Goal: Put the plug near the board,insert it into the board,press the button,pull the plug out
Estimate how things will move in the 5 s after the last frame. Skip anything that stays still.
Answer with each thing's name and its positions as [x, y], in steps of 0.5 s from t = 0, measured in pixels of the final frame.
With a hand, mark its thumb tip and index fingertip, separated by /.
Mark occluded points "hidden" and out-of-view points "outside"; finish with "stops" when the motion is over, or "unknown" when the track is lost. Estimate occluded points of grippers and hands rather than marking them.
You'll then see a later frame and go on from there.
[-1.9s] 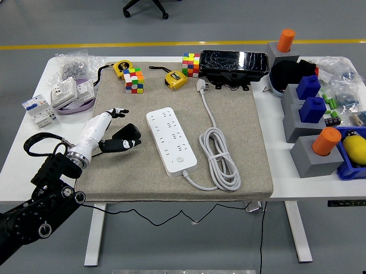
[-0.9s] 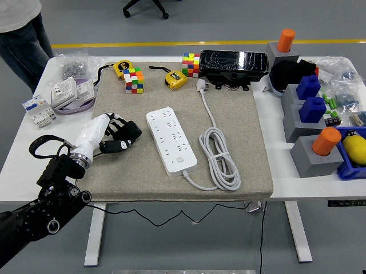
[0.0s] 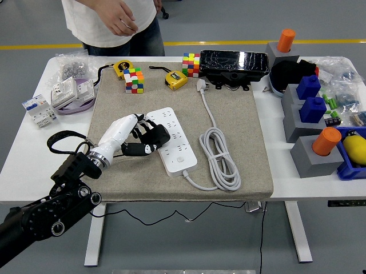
left robot hand: [160, 145]/[156, 126] [157, 146]/[153, 126] [157, 148]/[152, 128] [154, 150]/[150, 119] [156, 143]/[146, 104] [159, 159]/[148, 127] [163, 161]/[154, 133] [172, 156]/[164, 130] [177, 152]/[173, 128] [185, 151]/[182, 127] [192, 144]/[188, 119]
human hand on the left: [134, 19]/[138, 30] [157, 30]/[158, 43] [171, 83]/[171, 101] [174, 93]/[174, 113] stops
human hand on the right: [156, 10]/[158, 14] [200, 25]/[205, 25] [180, 10]/[181, 12] [176, 10]/[177, 12] [176, 9]/[177, 12] [175, 9]/[176, 12] [175, 8]/[176, 11] [175, 9]/[176, 12] [175, 7]/[176, 10] stops

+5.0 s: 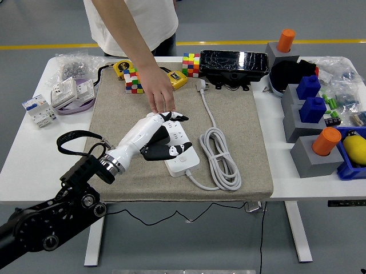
left robot hand: [192, 144]/[188, 119] [201, 175]/[200, 154] [188, 180]/[191, 156] [179, 184]/[184, 159] [188, 176]/[192, 155] [195, 167]/[197, 148] [188, 175]/[190, 156] [185, 181]/[187, 155] [183, 184]/[186, 157] [182, 186]/[184, 158] [191, 167]/[191, 146]

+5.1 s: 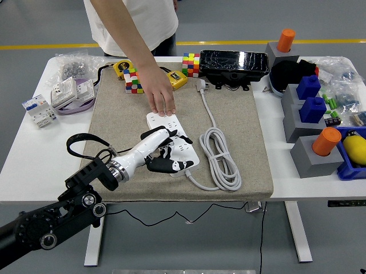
black power adapter plug: [155, 138] [155, 138] [155, 138] [154, 135] [150, 130] [133, 137] [126, 142] stops
left robot hand: [193, 163]/[192, 143] [180, 138]/[175, 111] [171, 145]/[165, 113] [166, 146]/[161, 120] [161, 139]/[157, 118] [144, 145]/[140, 125] [138, 146]/[128, 104] [121, 95]/[109, 66] [107, 73]/[96, 58] [109, 67]/[99, 54] [110, 76]/[102, 64]
right robot hand: outside outside outside outside outside outside outside [363, 273]/[359, 265] [360, 269]/[358, 253] [357, 270]/[356, 254] [357, 272]/[355, 264]
human hand on the left: [172, 94]/[174, 112] [172, 94]/[174, 112] [172, 94]/[174, 112] [172, 94]/[174, 112] [172, 94]/[174, 112] [173, 92]/[174, 112] [97, 19]/[91, 29] outside outside outside outside
human hand on the right: [174, 7]/[176, 11] [174, 7]/[176, 11] [174, 7]/[176, 11] [174, 7]/[176, 11] [174, 7]/[176, 11] [174, 6]/[175, 9] [194, 23]/[198, 26] [110, 44]/[118, 50] outside outside outside

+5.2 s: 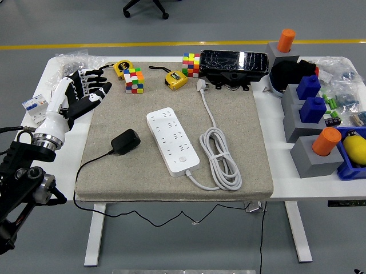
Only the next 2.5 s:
left robot hand: [111, 84]/[104, 72] [111, 86]/[105, 75] [112, 90]/[105, 78] [116, 98]/[110, 86] [119, 98]/[113, 86] [122, 95]/[117, 83]

